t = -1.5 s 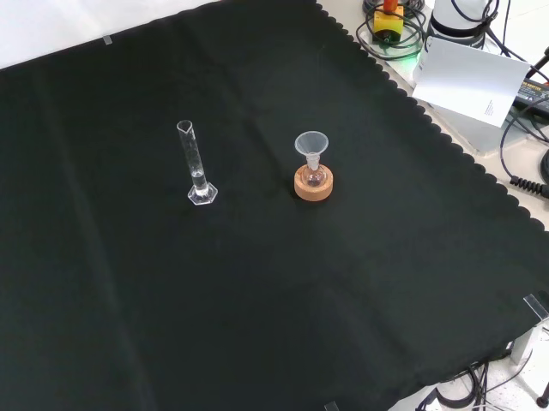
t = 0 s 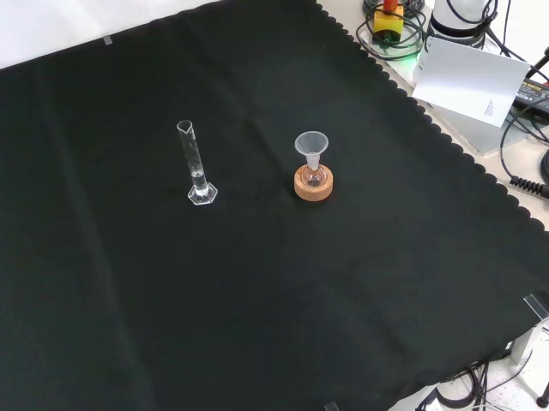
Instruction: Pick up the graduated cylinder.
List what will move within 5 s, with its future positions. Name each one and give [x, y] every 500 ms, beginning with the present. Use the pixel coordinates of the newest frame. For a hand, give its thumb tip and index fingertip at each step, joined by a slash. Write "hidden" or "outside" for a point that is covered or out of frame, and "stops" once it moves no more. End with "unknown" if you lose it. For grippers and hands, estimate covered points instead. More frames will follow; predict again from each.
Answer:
five-fingered robot hand: outside outside outside [209, 63]/[148, 46] [203, 89]/[144, 75] [197, 114]/[140, 103] [205, 127]/[147, 122] [212, 140]/[153, 138] [214, 152]/[158, 152] [216, 156]/[164, 159] [218, 164]/[168, 169]

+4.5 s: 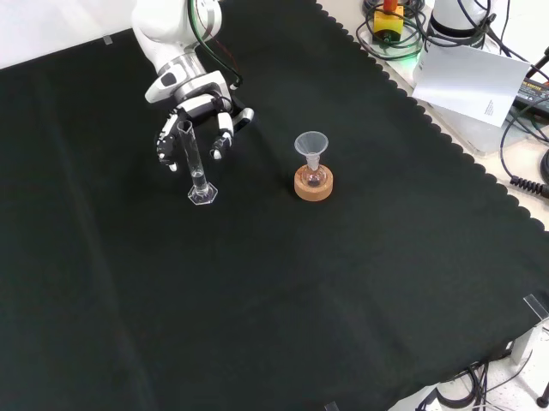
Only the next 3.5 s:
clear glass graduated cylinder: [195, 164] [195, 164] [195, 164] [195, 164] [195, 164] [195, 162] [195, 150] [196, 140]
five-fingered robot hand: [216, 156]/[164, 159] [218, 164]/[168, 169] [211, 166]/[171, 170] [209, 167]/[173, 173] [206, 166]/[176, 172] [205, 165]/[181, 170] [206, 157]/[182, 162] [208, 149]/[183, 152]

